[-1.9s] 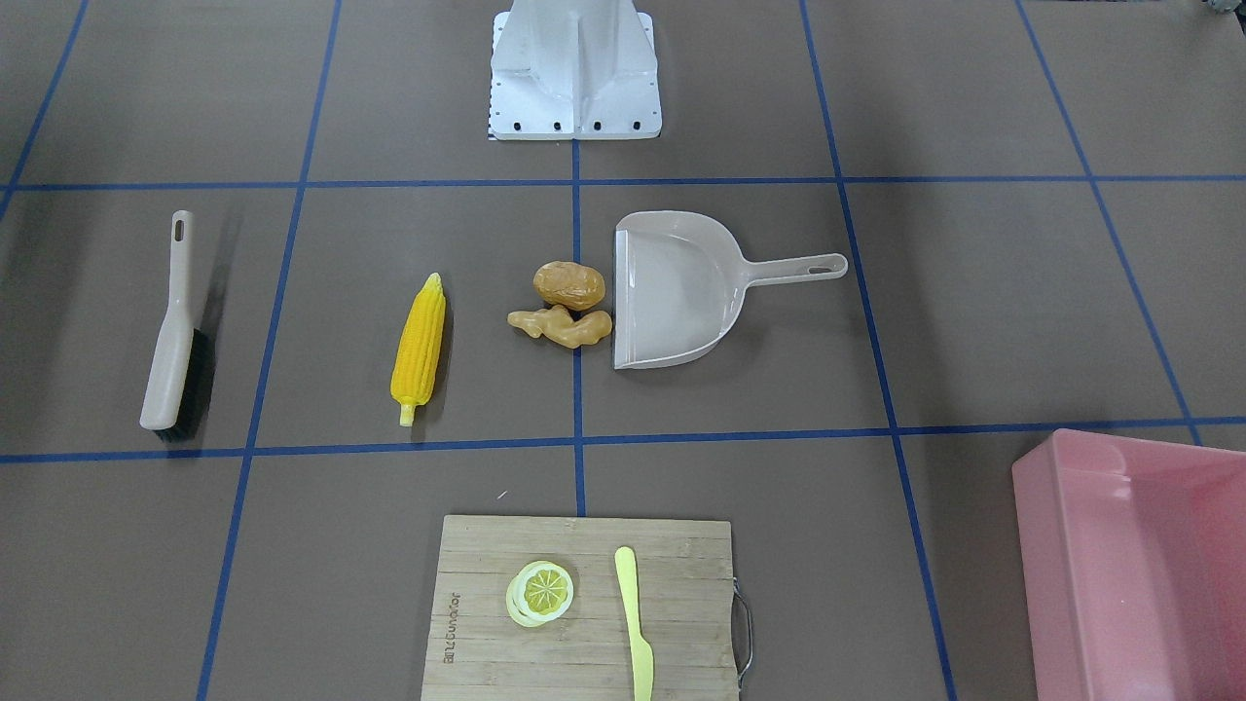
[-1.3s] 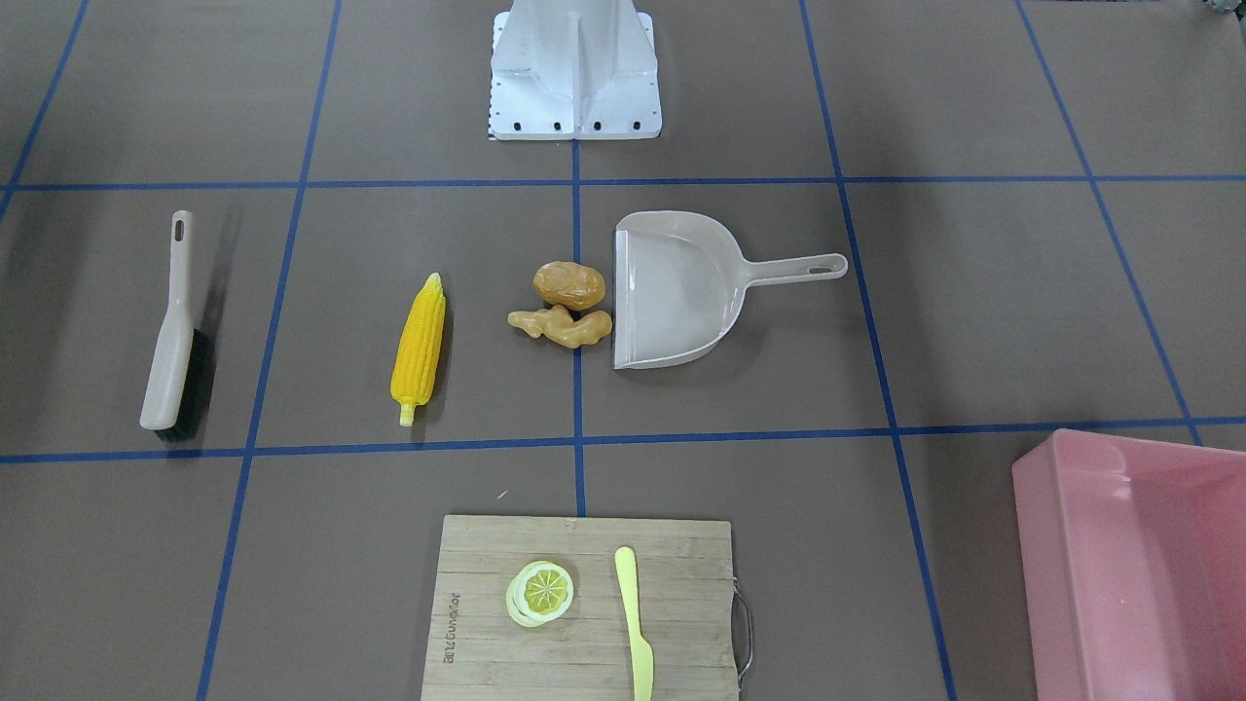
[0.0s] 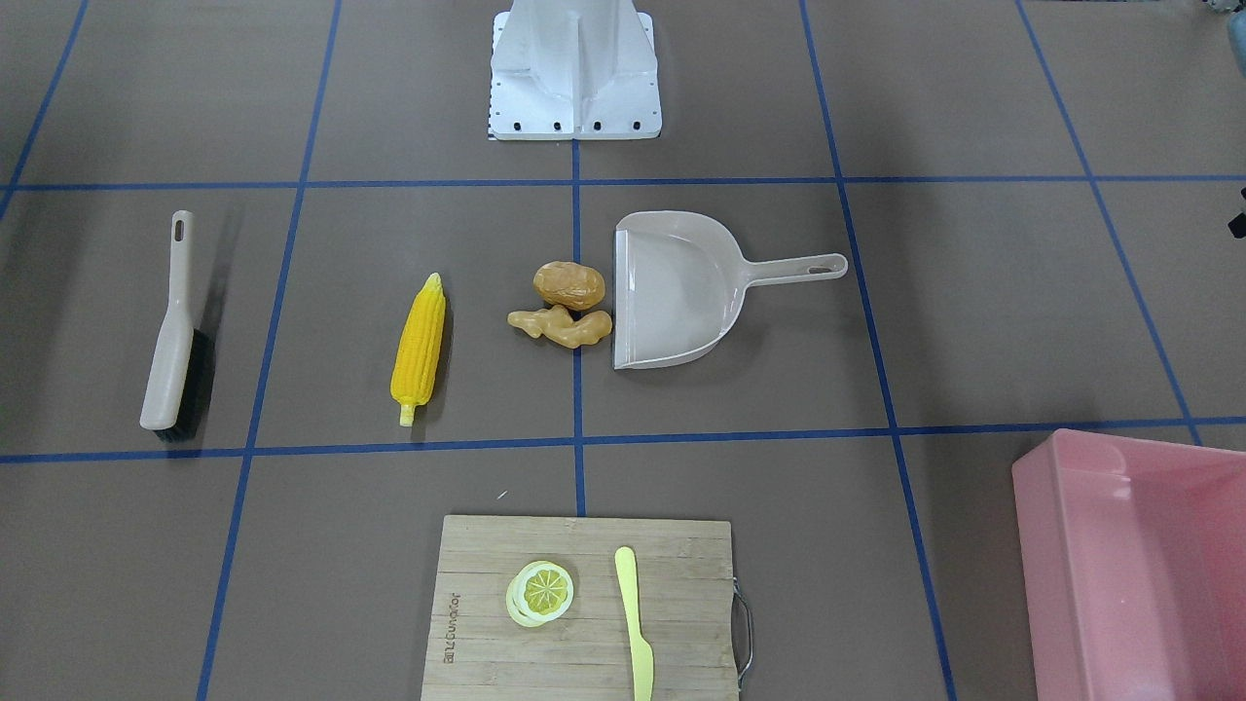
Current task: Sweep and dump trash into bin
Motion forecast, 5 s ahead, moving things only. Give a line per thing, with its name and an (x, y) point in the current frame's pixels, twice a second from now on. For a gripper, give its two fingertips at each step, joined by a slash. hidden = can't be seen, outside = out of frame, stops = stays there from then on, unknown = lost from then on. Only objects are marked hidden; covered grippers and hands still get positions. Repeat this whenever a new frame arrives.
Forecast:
white hand brush: (173, 335) (173, 335) (173, 335) (173, 335) (173, 335) (173, 335) (173, 335) (173, 335) (170, 335) (186, 336) (222, 335)
robot's left gripper: outside/(1237, 233) outside/(1238, 237) outside/(1237, 238) (1244, 270)/(1169, 247) (1089, 251)/(1024, 205) (983, 244)/(928, 191) (885, 222)/(851, 162) (840, 221)/(818, 160) (827, 250)/(811, 192) (803, 283)/(789, 224) (803, 297)/(789, 239)
robot's right gripper: outside outside outside (82, 294)/outside (150, 280)/(71, 287) (213, 283)/(142, 288) (230, 283)/(161, 287) (221, 273)/(159, 277) (205, 277)/(185, 278) (192, 280)/(172, 281) (259, 268)/(239, 270)

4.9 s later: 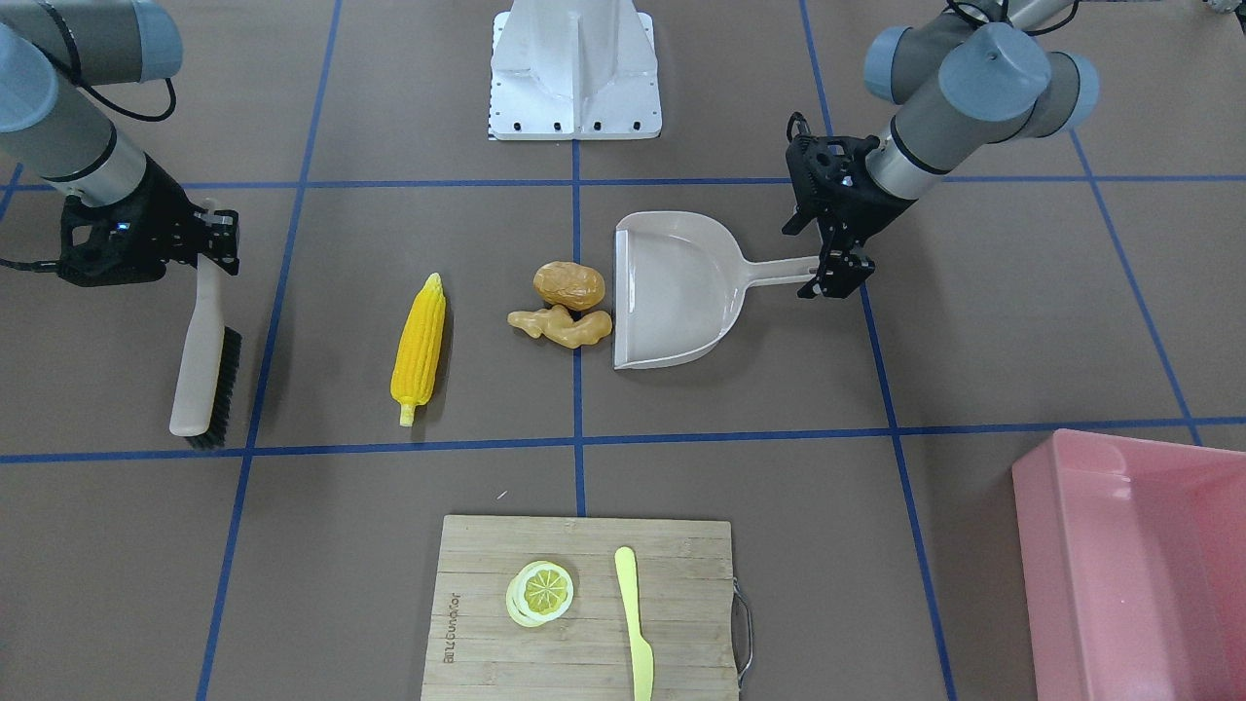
white hand brush: (204, 337) (272, 331) (340, 324) (395, 324) (438, 330) (477, 315) (515, 297) (552, 279) (576, 280) (605, 267) (628, 256)
yellow corn cob: (419, 347) (419, 347) (419, 347) (438, 344) (478, 340) (515, 336) (552, 332) (589, 329) (609, 333) (628, 333) (640, 334)
brown potato: (568, 284) (568, 284) (568, 284) (568, 284) (568, 284) (581, 275) (595, 263) (610, 251) (630, 241) (636, 240) (641, 240)
ginger root: (561, 327) (561, 327) (561, 327) (561, 327) (561, 327) (581, 326) (605, 325) (630, 323) (652, 317) (672, 315) (687, 313)
robot's right gripper: (232, 271)/(212, 272) (316, 255)/(296, 257) (356, 247)/(336, 249) (404, 255)/(385, 256) (448, 261)/(429, 263) (495, 245)/(478, 247) (536, 224)/(519, 226) (565, 219)/(548, 222) (598, 226)/(582, 229) (626, 212)/(610, 216) (655, 194)/(639, 199)

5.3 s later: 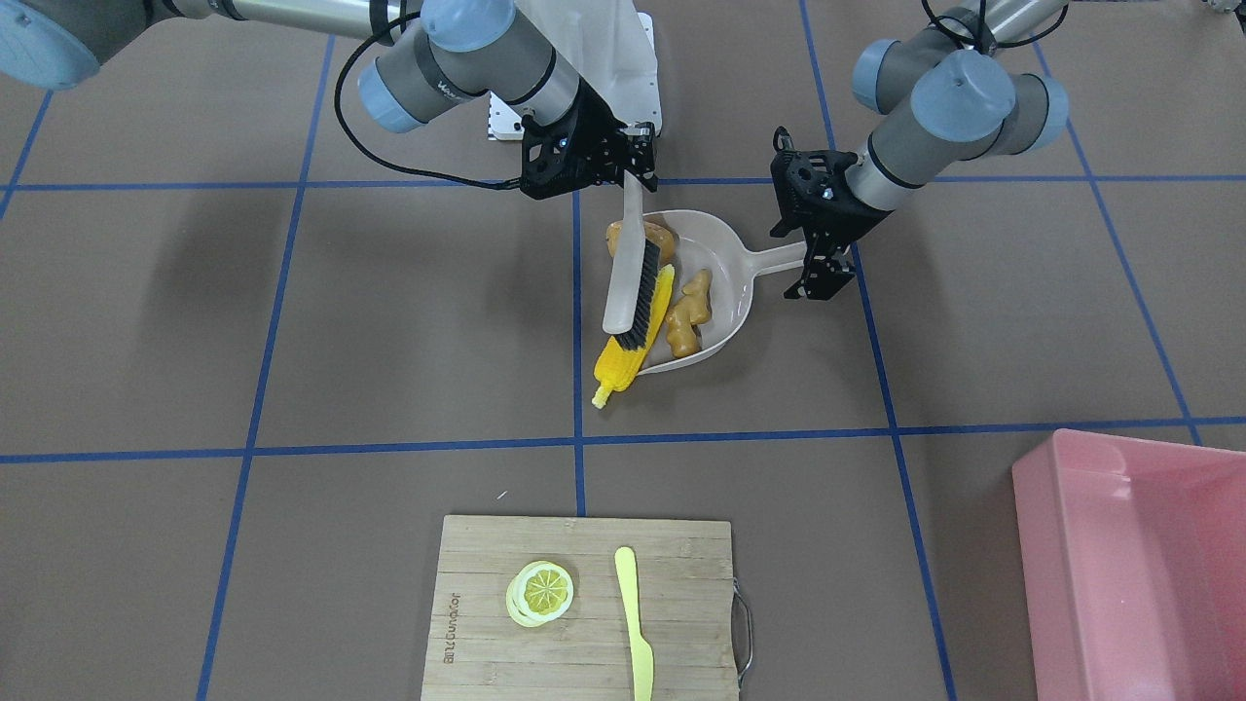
white hand brush: (631, 253) (567, 244) (503, 241) (460, 254) (488, 276) (516, 297) (550, 295) (586, 284) (599, 276) (611, 268) (613, 260)
yellow corn cob: (635, 335) (602, 315) (580, 302) (583, 303) (594, 300) (606, 297) (628, 289) (652, 278) (659, 279) (665, 280) (667, 287)
robot's left gripper: (788, 295)/(775, 238) (788, 295)/(776, 239) (792, 291)/(777, 235) (803, 281)/(788, 227) (806, 282)/(790, 228) (809, 279)/(794, 225) stops
robot's right gripper: (656, 191)/(641, 195) (616, 179)/(598, 182) (514, 153)/(494, 157) (448, 187)/(428, 191) (451, 231)/(432, 235) (502, 234)/(484, 238) (551, 223)/(533, 227) (591, 214)/(573, 218) (609, 206)/(591, 209) (623, 200)/(604, 202) (630, 188)/(611, 190)

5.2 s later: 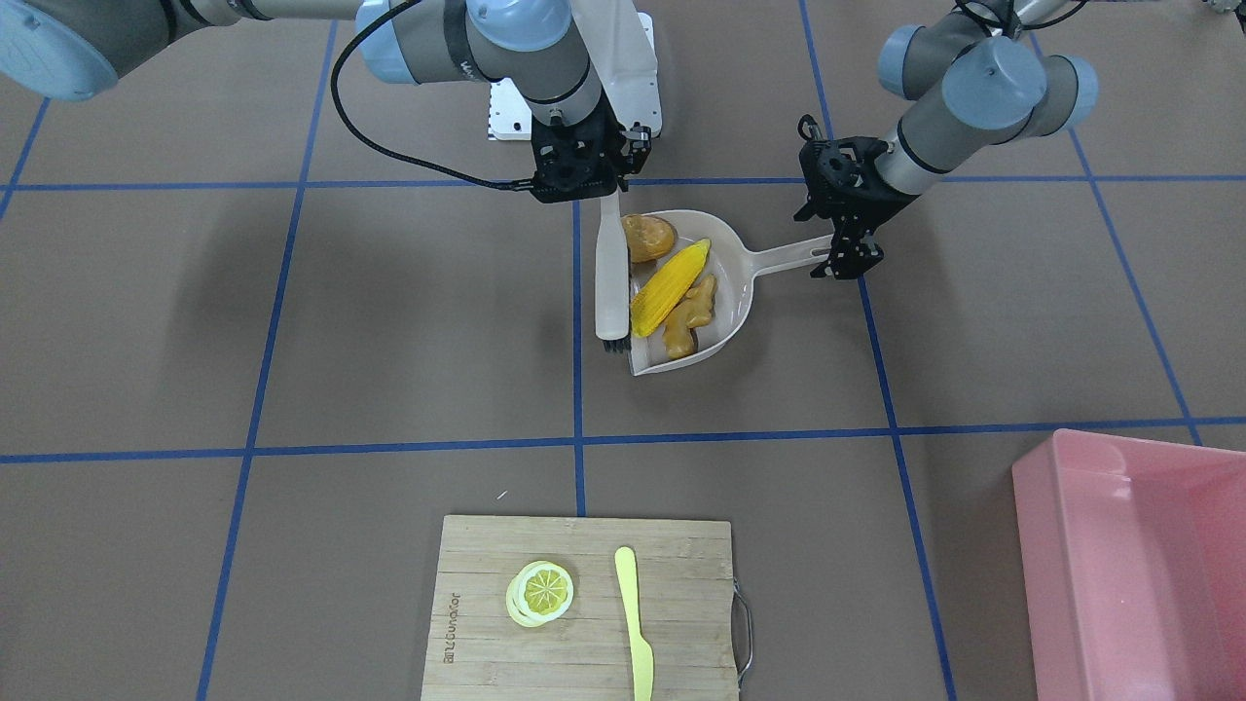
white hand brush: (613, 257) (560, 260) (508, 263) (451, 264) (395, 266) (342, 273) (268, 270) (184, 265) (118, 260) (52, 255) (16, 252)
white dustpan: (707, 284) (707, 284) (707, 283) (707, 282) (702, 282) (691, 281) (721, 303) (774, 334) (956, 360) (1137, 387) (1229, 406)
yellow corn cob: (668, 290) (666, 290) (665, 290) (664, 290) (659, 290) (648, 289) (679, 312) (734, 346) (930, 369) (1127, 392) (1226, 407)
brown potato: (642, 238) (640, 238) (638, 238) (637, 238) (634, 237) (621, 234) (645, 256) (691, 288) (881, 338) (1071, 388) (1171, 420)
ginger root: (687, 315) (688, 315) (689, 315) (690, 315) (687, 315) (675, 314) (712, 336) (774, 366) (965, 376) (1155, 385) hidden
robot's left gripper: (814, 274)/(799, 221) (815, 276)/(800, 226) (812, 271)/(801, 234) (808, 264)/(802, 243) (805, 263)/(799, 242) (794, 260)/(787, 239) (786, 256)/(779, 234) (890, 286)/(874, 264) (1092, 292)/(1065, 274) outside/(1219, 261) outside
robot's right gripper: (626, 188)/(608, 191) (600, 190)/(580, 192) (537, 186)/(517, 188) (472, 186)/(452, 188) (414, 189)/(393, 191) (362, 195)/(341, 196) (291, 191)/(268, 192) (211, 191)/(188, 192) (130, 207)/(109, 208) (72, 196)/(51, 197) (40, 187)/(20, 188)

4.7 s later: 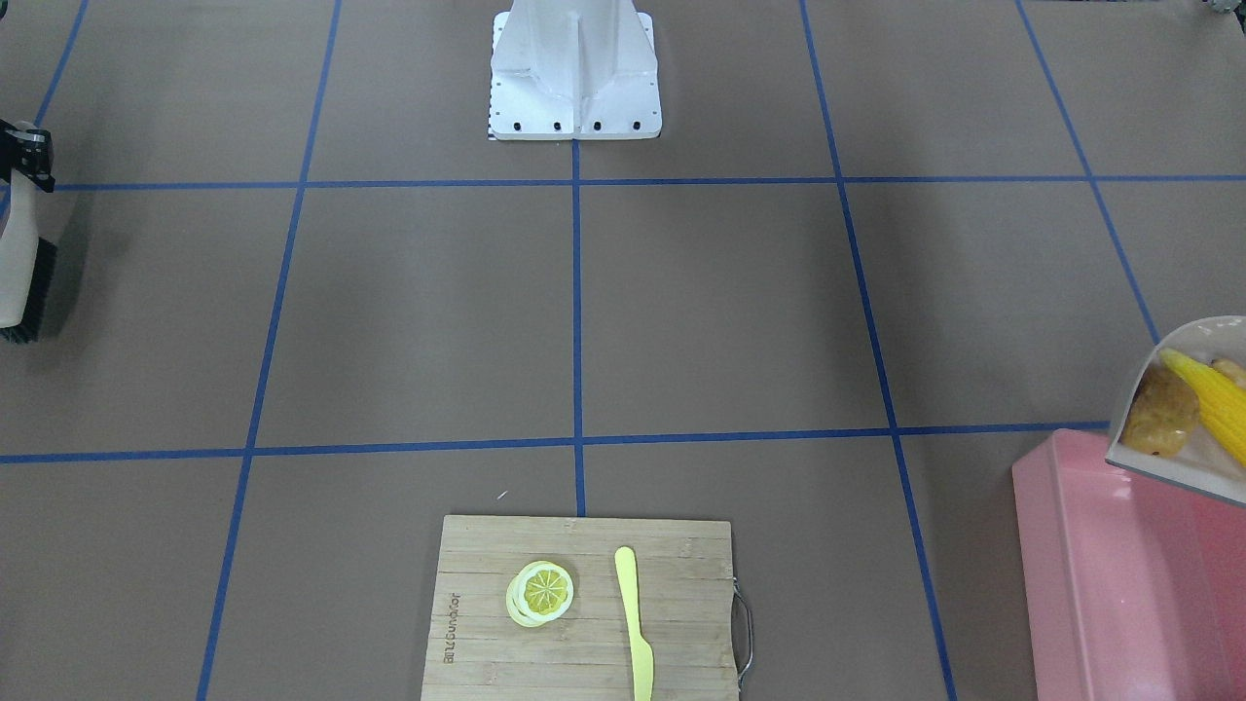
white dustpan: (1223, 399) (1234, 412) (1242, 427) (1240, 447) (1235, 467) (1201, 484) (1167, 501) (1129, 514) (966, 411) (804, 307) (729, 262)
yellow corn cob: (1219, 403) (1233, 411) (1231, 452) (1198, 557) (1167, 653) (1159, 657) (1151, 660) stops
brown potato: (1160, 411) (1180, 427) (1194, 446) (1196, 468) (1197, 489) hidden hidden hidden hidden (1164, 535) (1164, 535)
ginger root: (1244, 389) hidden hidden hidden (1221, 656) hidden hidden hidden hidden (1209, 660) (1209, 660)
robot's left gripper: outside outside outside outside outside outside outside outside/(1244, 351) (979, 353)/(964, 326) (850, 290)/(847, 267) (842, 259)/(841, 235)
robot's right gripper: (54, 189)/(34, 190) (33, 187)/(13, 188) (29, 187)/(6, 189) (46, 181)/outside (46, 180)/outside (30, 175)/outside outside outside outside outside outside

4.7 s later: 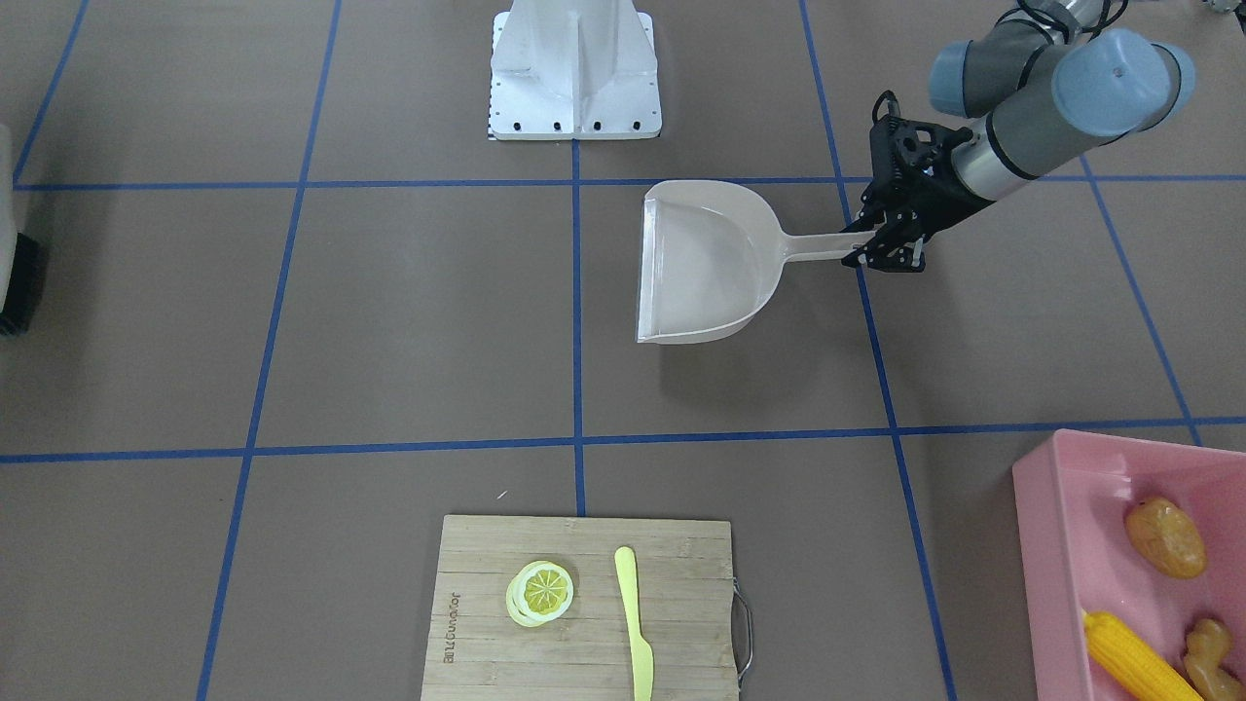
white dustpan: (728, 259) (730, 264) (724, 281) (719, 298) (724, 306) stops
robot's left gripper: (846, 264)/(844, 242) (842, 265)/(840, 242) (833, 288)/(831, 265) (830, 300)/(828, 277) (839, 319)/(832, 258) (894, 324)/(871, 258) (1090, 348)/(1019, 299) (1216, 305)/(1131, 287) outside/(1202, 260) outside/(1201, 245) outside/(1226, 233)

